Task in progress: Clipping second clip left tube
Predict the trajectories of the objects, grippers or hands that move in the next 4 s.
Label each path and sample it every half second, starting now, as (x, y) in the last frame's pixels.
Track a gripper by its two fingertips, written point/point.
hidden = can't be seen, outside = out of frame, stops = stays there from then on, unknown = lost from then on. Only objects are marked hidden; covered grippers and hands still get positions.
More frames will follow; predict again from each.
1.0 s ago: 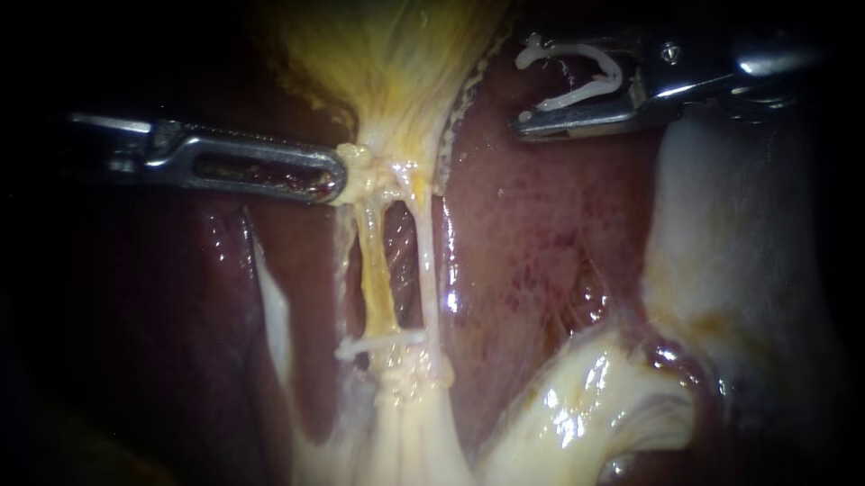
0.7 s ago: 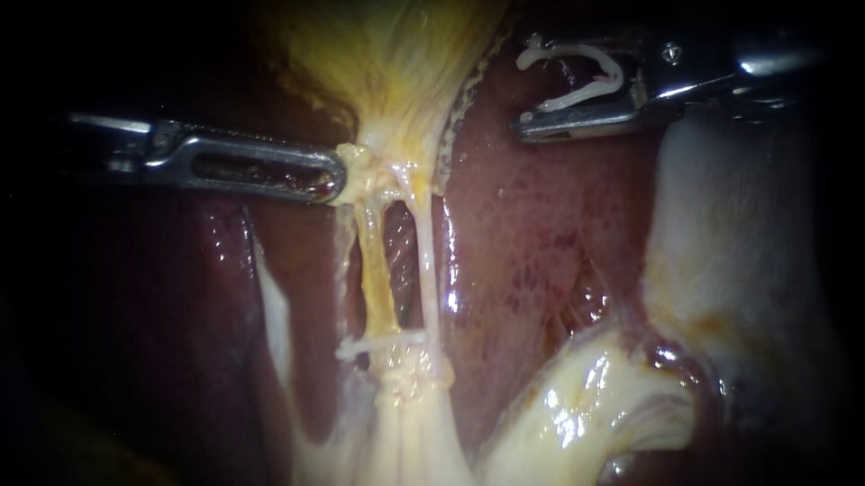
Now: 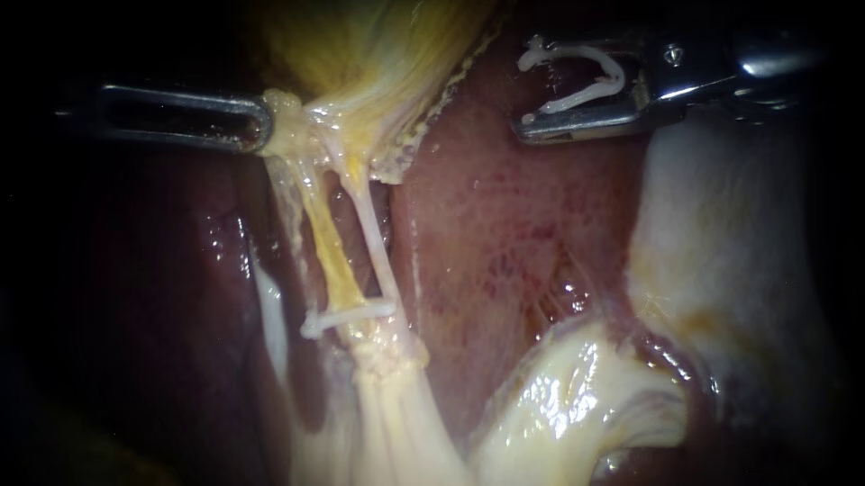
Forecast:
white surgical clip: (574, 77) (556, 111) (520, 171) (468, 221) (426, 271) (404, 294) (396, 289) (365, 303) (344, 318)
left gripper: (272, 127)/(269, 119) (276, 128)/(273, 120) (276, 128)/(273, 120) (276, 128)/(273, 120) (276, 128)/(273, 120) (276, 129)/(273, 121) (278, 133)/(275, 125) (283, 137)/(280, 129) (285, 139)/(282, 131)
right gripper: (524, 43)/(515, 132) (510, 77)/(496, 166) (473, 135)/(457, 225) (420, 184)/(406, 275) (382, 233)/(365, 322) (362, 261)/(347, 347) (355, 256)/(339, 338) (324, 277)/(315, 349) (298, 298)/(289, 367)

